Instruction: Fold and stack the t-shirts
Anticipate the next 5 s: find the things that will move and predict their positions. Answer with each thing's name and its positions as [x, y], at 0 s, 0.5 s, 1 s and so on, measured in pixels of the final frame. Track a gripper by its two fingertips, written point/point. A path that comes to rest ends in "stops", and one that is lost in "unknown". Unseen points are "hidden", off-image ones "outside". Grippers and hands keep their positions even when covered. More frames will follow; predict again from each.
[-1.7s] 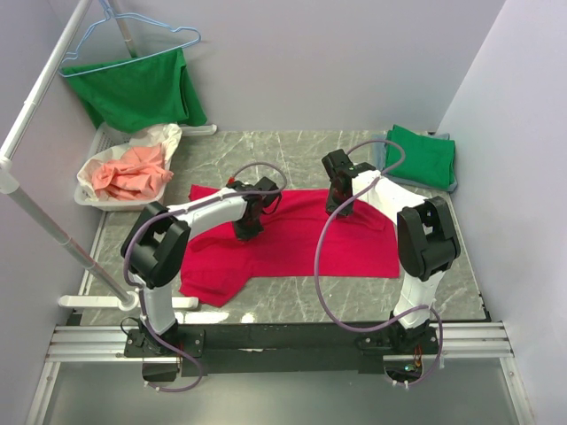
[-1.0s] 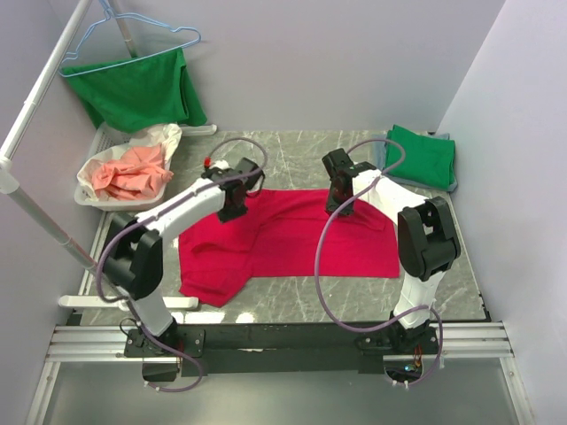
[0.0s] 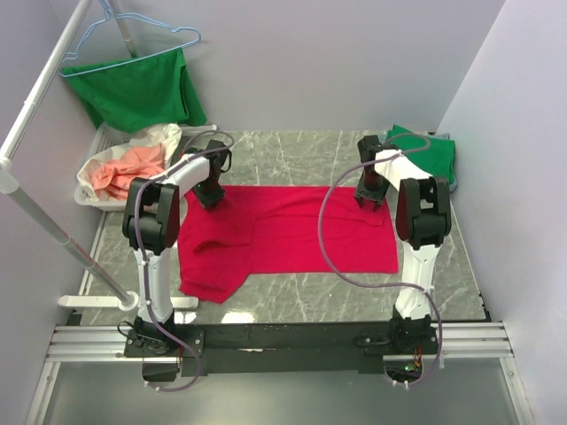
red t-shirt: [283, 234] [281, 222] [279, 210] stops
robot's left gripper: [207, 210]/[212, 208] [209, 189]/[214, 186] [206, 180]/[212, 177] [185, 197]/[188, 194] [179, 237]/[184, 231] [175, 253]/[180, 247] [177, 252]/[182, 246] [178, 251]/[178, 251] [176, 254]/[176, 254] [185, 258]/[185, 258] [184, 255]/[184, 255]
robot's right gripper: [363, 206]/[374, 210] [366, 189]/[376, 193] [380, 183]/[389, 187] [380, 167]/[390, 172] [362, 197]/[372, 201] [360, 204]/[370, 208] [361, 204]/[371, 208] [363, 207]/[372, 210] [374, 235]/[384, 240] [384, 243]/[394, 248] [382, 248]/[384, 249]

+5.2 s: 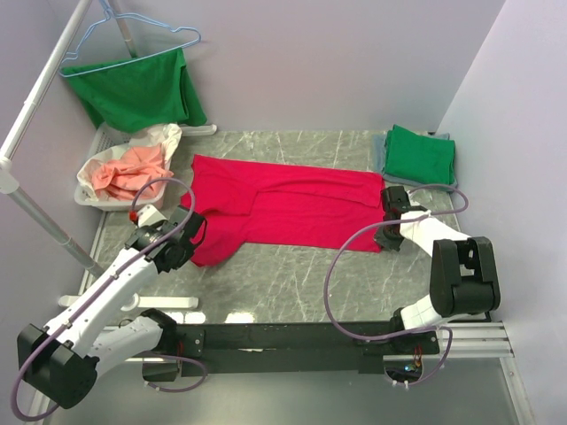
robot's left gripper: [183, 254]/[183, 254] [174, 254]/[174, 254] [175, 255]/[175, 255] [185, 205]/[185, 205] [181, 189]/[181, 189] [182, 176]/[182, 176] [182, 165]/[188, 160] [201, 173]/[207, 169] [219, 217]/[227, 213] [221, 212]/[228, 209] [226, 201]/[227, 201]
robot's right gripper: [383, 248]/[383, 248] [392, 249]/[392, 249] [395, 250]/[395, 250] [395, 229]/[395, 229] [394, 221]/[394, 221] [391, 212]/[391, 212] [390, 187]/[400, 194] [386, 194]/[396, 202] [375, 210]/[385, 217] stops

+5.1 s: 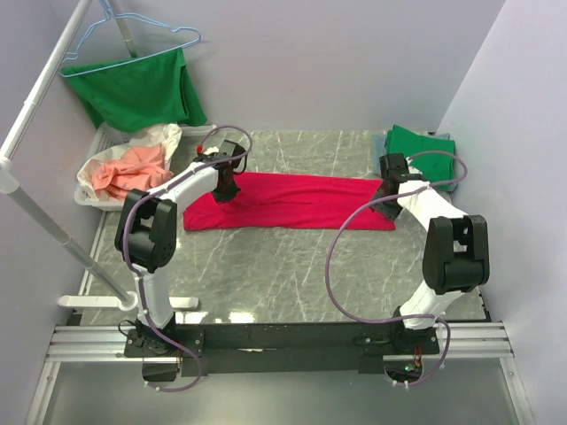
robot's left gripper: [227, 201]/[227, 201] [224, 204]/[228, 202] [225, 213]/[227, 213] [227, 204]/[227, 204] [234, 172]/[234, 172] [215, 215]/[223, 211] [219, 214]/[227, 210] [224, 215]/[231, 212] [229, 210]/[231, 209] [231, 210]/[231, 210] [240, 177]/[240, 177]

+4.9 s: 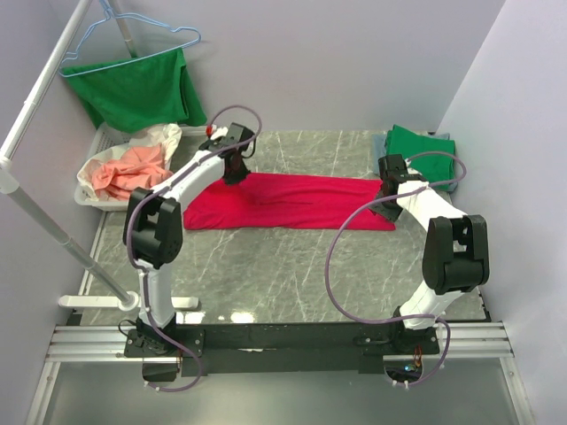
red t-shirt: [285, 201] [285, 201] [285, 201] [284, 202] [283, 205] [283, 205] [284, 200] [286, 192] [287, 187] [285, 187] [277, 205]
robot's left gripper: [238, 182]/[238, 182] [249, 182]/[249, 182] [233, 174]/[247, 169] [217, 217]/[231, 212] [206, 221]/[220, 215] [207, 206]/[221, 199] [213, 208]/[227, 202] [223, 178]/[235, 170] [225, 161]/[239, 154] [212, 139]/[228, 131] [201, 136]/[219, 127]
robot's right gripper: [377, 214]/[386, 219] [377, 214]/[386, 219] [375, 214]/[386, 220] [368, 220]/[380, 225] [369, 221]/[379, 226] [372, 222]/[383, 226] [376, 211]/[388, 216] [372, 207]/[383, 212] [359, 224]/[370, 228] [354, 230]/[366, 234] [323, 268]/[334, 271]

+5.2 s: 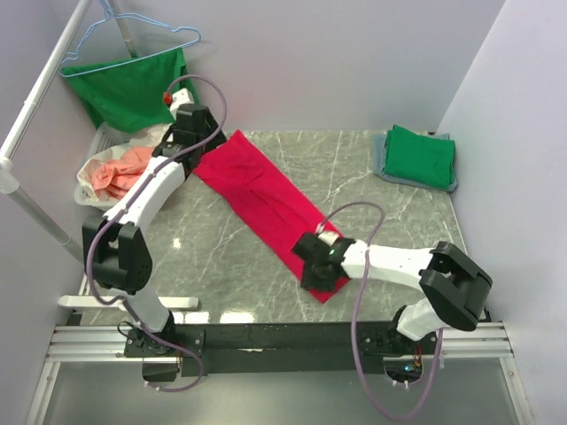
red t-shirt: [275, 212] [272, 224] [270, 229] [277, 226] [287, 221] stops
robot's left gripper: [203, 143]/[220, 135] [229, 167]/[246, 161] [235, 179]/[251, 173] [244, 175]/[261, 169] [277, 160]/[296, 155] [272, 150]/[293, 146] [249, 185]/[271, 179] [247, 259]/[269, 253] [263, 291]/[282, 284] [262, 307]/[278, 299] [269, 308]/[273, 306]
robot's right gripper: [306, 287]/[318, 289] [281, 313]/[293, 311] [282, 295]/[295, 292] [296, 272]/[311, 270] [311, 257]/[326, 257] [328, 253]/[342, 255] [329, 264]/[340, 265] [327, 274]/[340, 276] [331, 282]/[342, 285] [329, 287]/[339, 288] [325, 289]/[332, 290]

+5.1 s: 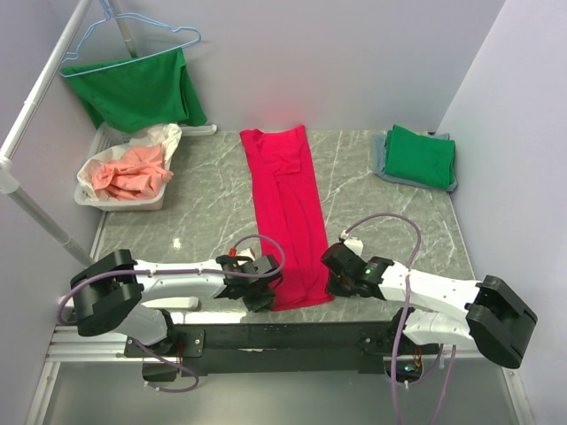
red t-shirt: [289, 220] [287, 225] [287, 228] [288, 217] [288, 204] [288, 198] stops
robot's left gripper: [270, 307]/[272, 306] [259, 305]/[259, 305] [246, 312]/[246, 312] [257, 275]/[257, 275] [251, 234]/[251, 234] [256, 206]/[256, 206] [249, 192]/[259, 188] [241, 198]/[252, 193] [247, 235]/[257, 232] [257, 242]/[264, 240] [259, 246]/[259, 246]
robot's right gripper: [327, 290]/[330, 290] [320, 299]/[320, 299] [316, 314]/[316, 314] [320, 285]/[320, 285] [323, 237]/[323, 237] [320, 212]/[320, 212] [317, 195]/[329, 198] [332, 193]/[347, 198] [333, 227]/[348, 231] [323, 237]/[335, 241] [316, 242]/[324, 244]

